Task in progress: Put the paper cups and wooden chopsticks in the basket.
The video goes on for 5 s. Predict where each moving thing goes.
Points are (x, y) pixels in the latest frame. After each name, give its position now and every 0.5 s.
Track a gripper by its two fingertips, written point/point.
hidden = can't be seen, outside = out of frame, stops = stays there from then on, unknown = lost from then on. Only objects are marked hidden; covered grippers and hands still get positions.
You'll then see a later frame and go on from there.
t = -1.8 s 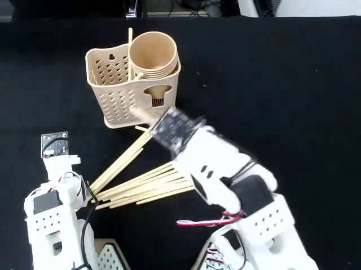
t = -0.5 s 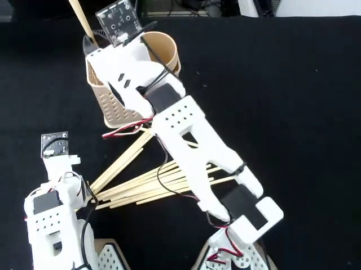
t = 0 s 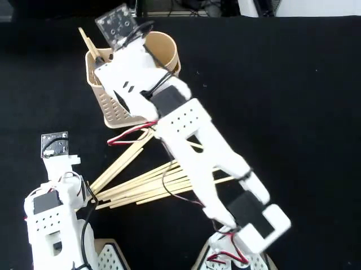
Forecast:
wooden chopstick: (100, 66) (102, 74) stops
wooden chopstick: (183, 141) (183, 141) (183, 141) (183, 141) (183, 141) (183, 141) (183, 141) (183, 141) (182, 145) (181, 149) (181, 149)
wooden chopstick: (187, 190) (187, 190) (187, 190) (187, 190) (187, 190) (187, 190) (186, 187) (184, 180) stops
wooden chopstick: (178, 181) (178, 181) (178, 181) (178, 181) (178, 181) (178, 181) (176, 178) (171, 172) (166, 173) (161, 177) (162, 181)
wooden chopstick: (162, 192) (162, 192) (162, 192) (162, 192) (162, 192) (162, 192) (161, 190) (158, 185) (152, 191) (147, 199) (147, 199)
left gripper: (72, 183)/(79, 183) (72, 183)/(79, 183) (72, 182)/(79, 182) (86, 180)/(96, 185) (108, 179)/(122, 191) (125, 180)/(140, 196) (136, 179)/(149, 194) (144, 181)/(150, 190) (139, 183)/(145, 194) (130, 186)/(138, 201) (127, 188)/(137, 208)
right gripper: (98, 57)/(114, 49) (156, 82)/(174, 76) (214, 142)/(229, 141) (239, 166)/(253, 168) stops

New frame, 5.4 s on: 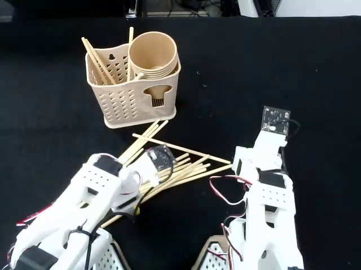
wooden chopstick: (181, 149) (181, 149) (181, 149) (181, 149) (181, 149) (181, 149) (182, 143) (181, 136) stops
wooden chopstick: (164, 183) (162, 180) (161, 177) (157, 181) (155, 184) (155, 186) (156, 182) (156, 180) (155, 184) (161, 190) (167, 198)
wooden chopstick: (147, 199) (147, 196) (149, 189) (149, 186) (149, 188) (149, 189) (150, 185) (150, 182) (149, 185) (153, 198) (158, 215)
wooden chopstick: (143, 184) (143, 184) (143, 184) (143, 184) (143, 184) (143, 184) (140, 182) (130, 179) (127, 179) stops
left gripper: (127, 188)/(139, 212) (126, 189)/(136, 209) (127, 189)/(133, 202) (118, 190)/(124, 202) (116, 189)/(124, 207) (120, 188)/(129, 208) (123, 187)/(132, 204) (123, 188)/(130, 201) (120, 187)/(128, 200) (124, 188)/(131, 203) (128, 189)/(135, 207)

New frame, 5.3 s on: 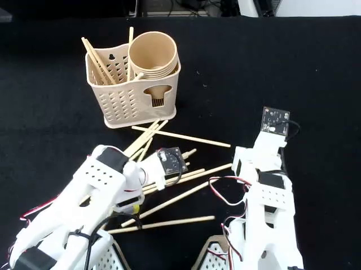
wooden chopstick: (170, 202) (170, 202) (170, 202) (173, 204) (175, 202) (177, 201) (177, 204) (172, 208) stops
wooden chopstick: (161, 224) (161, 223) (161, 222) (158, 215) (159, 209) (162, 206) (161, 206) (156, 202) (162, 190) (175, 195) (175, 195)
left gripper: (131, 190)/(138, 210) (134, 200)/(140, 219) (138, 210)/(142, 228) (139, 212)/(142, 223) (140, 211)/(143, 220) (141, 208)/(145, 219) (143, 211)/(145, 217) (140, 207)/(143, 217) (143, 196)/(148, 206) (152, 203)/(159, 218) (145, 209)/(153, 227)

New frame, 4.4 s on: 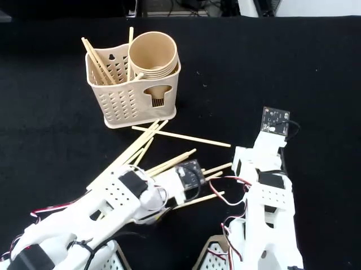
wooden chopstick: (172, 208) (172, 208) (172, 208) (172, 208) (170, 202) (170, 202) (170, 202) (170, 202) (173, 207) (176, 204) (164, 186)
wooden chopstick: (175, 195) (175, 195) (175, 195) (175, 195) (175, 196) (175, 196) (175, 196) (175, 196) (177, 201) (178, 202) (165, 184)
left gripper: (153, 201)/(160, 216) (146, 208)/(154, 225) (147, 206)/(155, 225) (147, 205)/(154, 222) (148, 206)/(153, 216) (149, 207)/(154, 219) (150, 207)/(155, 224) (150, 208)/(155, 225) (153, 209)/(157, 219) (151, 210)/(153, 216) (135, 196)/(138, 201)

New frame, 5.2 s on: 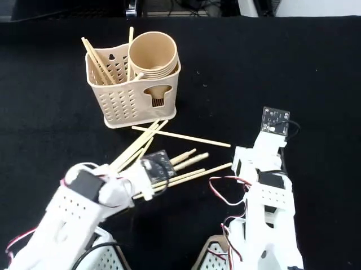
wooden chopstick: (158, 177) (118, 118) (70, 66) (90, 46) (100, 55) (103, 68) (105, 76) stops
wooden chopstick: (159, 175) (121, 117) (73, 69) (93, 49) (103, 61) (106, 80) (108, 92) stops
wooden chopstick: (125, 180) (125, 180) (125, 180) (125, 180) (125, 180) (125, 180) (125, 180) (125, 180) (128, 177) (136, 171) (140, 170)
wooden chopstick: (140, 175) (140, 175) (140, 175) (140, 175) (140, 175) (140, 175) (140, 175) (140, 175) (140, 174) (137, 172) (142, 168)
wooden chopstick: (140, 179) (140, 179) (140, 179) (140, 179) (140, 179) (140, 179) (140, 179) (140, 179) (139, 178) (138, 175) (142, 171)
wooden chopstick: (149, 176) (149, 176) (149, 176) (149, 176) (149, 176) (149, 176) (149, 176) (151, 178) (152, 182) stops
left gripper: (127, 188)/(131, 194) (93, 141)/(99, 145) (69, 72)/(77, 70) (90, 50)/(97, 47) (99, 65)/(107, 62) (93, 84)/(104, 81) (97, 127)/(111, 129) (110, 170)/(124, 177) (120, 177)/(133, 186) (124, 178)/(131, 184) (125, 177)/(129, 182)

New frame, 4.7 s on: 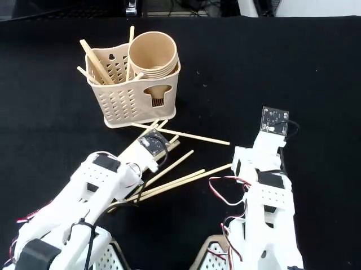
wooden chopstick: (136, 170) (145, 166) (153, 161) (124, 115) (85, 59) (90, 39) (98, 45) (102, 63) (106, 80) stops
wooden chopstick: (137, 173) (145, 169) (152, 165) (124, 117) (87, 58) (93, 38) (100, 43) (104, 59) (107, 73) stops
left gripper: (125, 178)/(130, 183) (125, 176)/(129, 181) (125, 174)/(129, 179) (104, 122)/(110, 124) (78, 58)/(87, 55) (85, 33)/(94, 30) (94, 41)/(102, 38) (90, 56)/(102, 54) (92, 90)/(108, 89) (122, 158)/(135, 167) (138, 186)/(150, 199)

